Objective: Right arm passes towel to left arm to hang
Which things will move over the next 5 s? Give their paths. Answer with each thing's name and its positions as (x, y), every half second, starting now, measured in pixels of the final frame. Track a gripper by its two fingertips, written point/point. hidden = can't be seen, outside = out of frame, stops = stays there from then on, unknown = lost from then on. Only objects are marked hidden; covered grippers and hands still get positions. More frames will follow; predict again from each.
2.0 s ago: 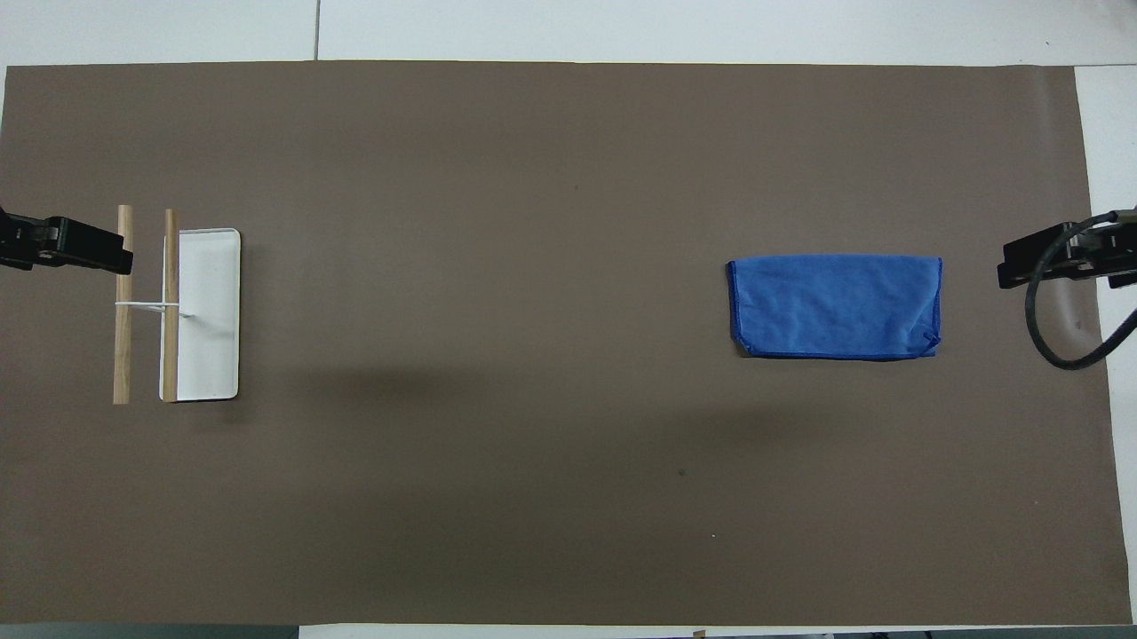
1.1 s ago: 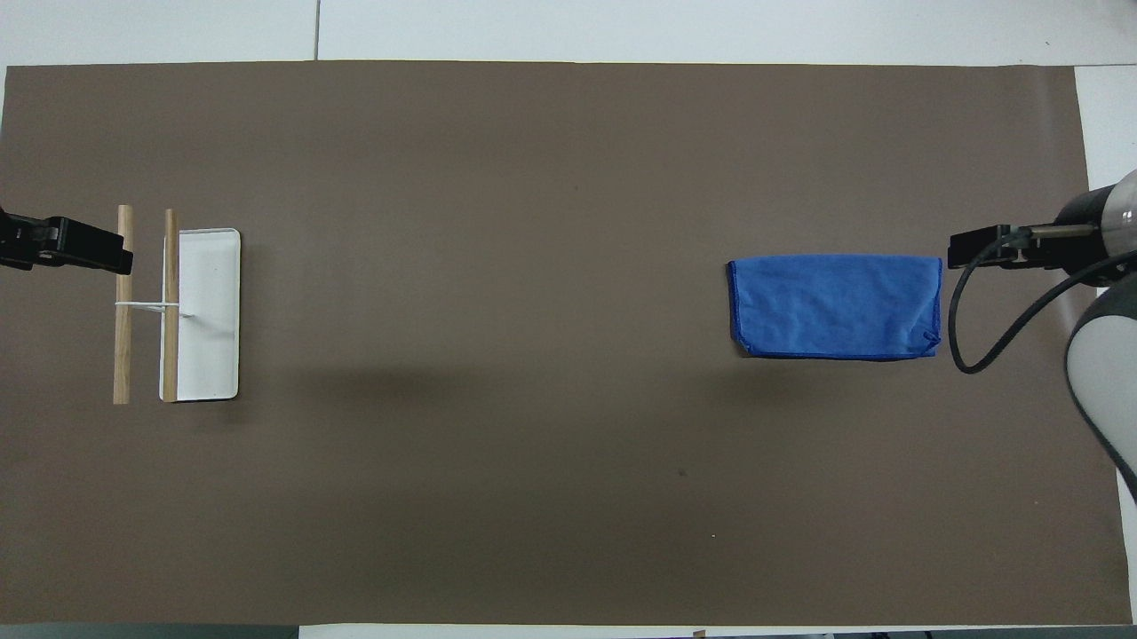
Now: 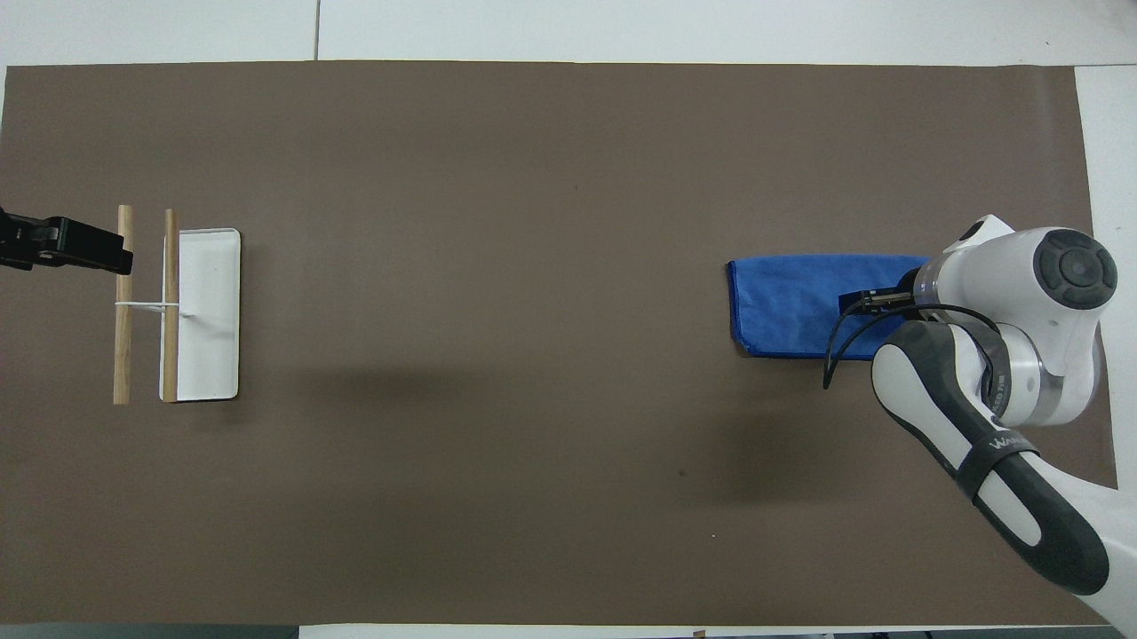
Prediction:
blue towel: (835, 307) (835, 303) (813, 289) (715, 228) (530, 197) (452, 181) (437, 176) (435, 176) (434, 176) (423, 182) (421, 183)
robot's left gripper: (121, 262)/(28, 259) (121, 262)/(28, 259) (121, 262)/(28, 259) (121, 262)/(28, 259) (121, 262)/(28, 259) (121, 262)/(28, 259) (129, 261)/(36, 257) (210, 210)/(137, 244) (313, 173)/(271, 244) (361, 180)/(349, 260) (380, 169)/(386, 233)
robot's right gripper: (908, 303)/(846, 307) (878, 306)/(856, 307) (855, 283)/(851, 283) (713, 225)/(709, 224) (542, 159)/(540, 154) (470, 145)/(468, 139) (458, 141)/(457, 135) (455, 141)/(454, 135) (454, 141)/(453, 135) (445, 148)/(444, 142) (444, 149)/(443, 142)

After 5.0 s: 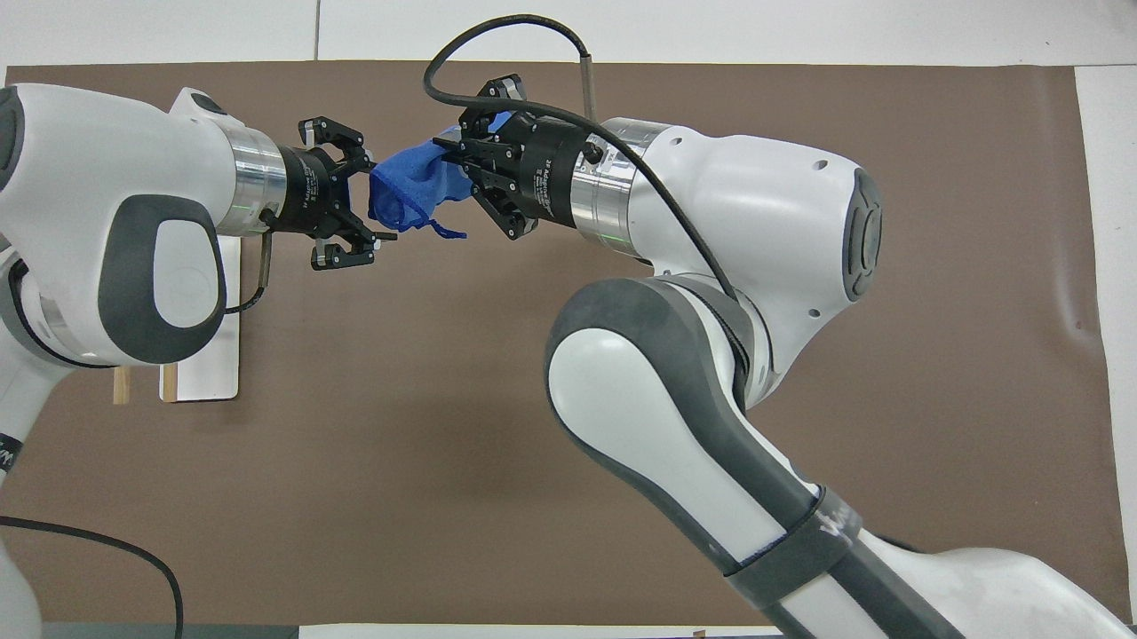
blue towel: (421, 183) (419, 179) (418, 180) (422, 193) (341, 200) (238, 222) (148, 231) (132, 248) (134, 257) (143, 256) (163, 249)
robot's left gripper: (380, 168)/(386, 234) (384, 183)/(384, 186) (375, 179)/(376, 182) (337, 169)/(338, 172) (280, 166)/(280, 169) (165, 180)/(165, 183) (24, 211)/(24, 214) outside (10, 306)/(10, 309) (31, 311)/(29, 320) (10, 240)/outside
robot's right gripper: (444, 149)/(443, 142) (444, 149)/(443, 143) (444, 149)/(443, 143) (443, 158)/(441, 149) (601, 171)/(559, 123) (787, 183)/(720, 161) (859, 203)/(779, 193) (1026, 236)/(927, 231) outside/(1038, 262) (1124, 273)/(1021, 270) (1118, 280)/(1017, 276)

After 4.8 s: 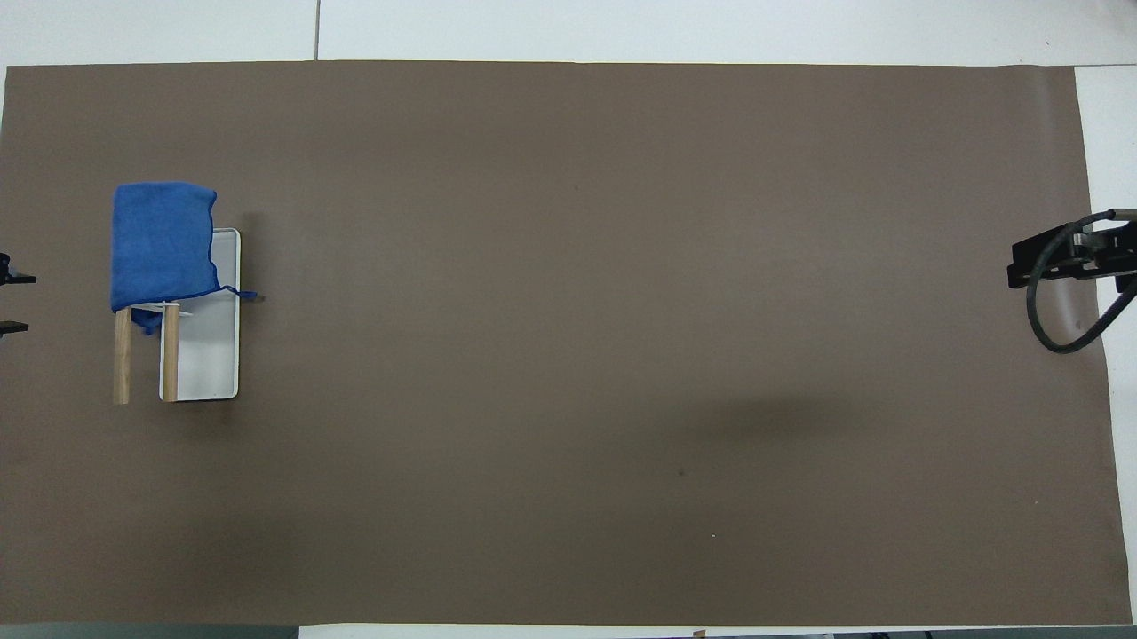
robot's left gripper: (19, 278)/(13, 321) (18, 198)/(0, 275) (94, 209)/(26, 254) (164, 238)/(84, 260) (145, 243)/(58, 262) (133, 259)/(44, 277) (103, 263)/(15, 282) stops

